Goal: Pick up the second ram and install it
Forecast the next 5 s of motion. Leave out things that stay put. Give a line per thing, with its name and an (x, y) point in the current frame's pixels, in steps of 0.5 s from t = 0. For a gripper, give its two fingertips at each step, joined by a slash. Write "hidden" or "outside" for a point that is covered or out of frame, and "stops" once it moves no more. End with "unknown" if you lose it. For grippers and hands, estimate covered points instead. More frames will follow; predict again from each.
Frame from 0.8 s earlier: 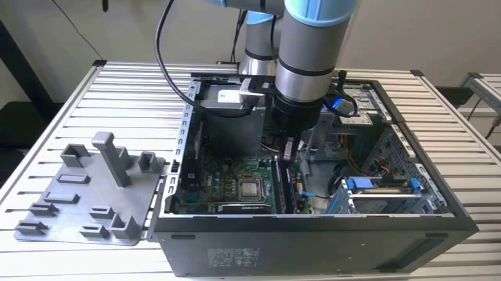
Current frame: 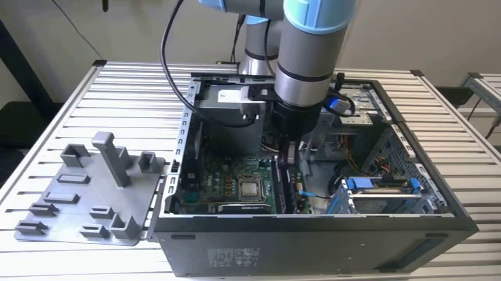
gripper: (283, 165)/(283, 165) (283, 167)/(283, 167) (283, 168)/(283, 169) (283, 173)/(283, 173) (283, 174)/(283, 174) (283, 176)/(283, 176) (282, 178)/(282, 179) (281, 180)/(282, 180) (283, 175)/(283, 175) (284, 170)/(284, 170) (285, 166)/(285, 166)

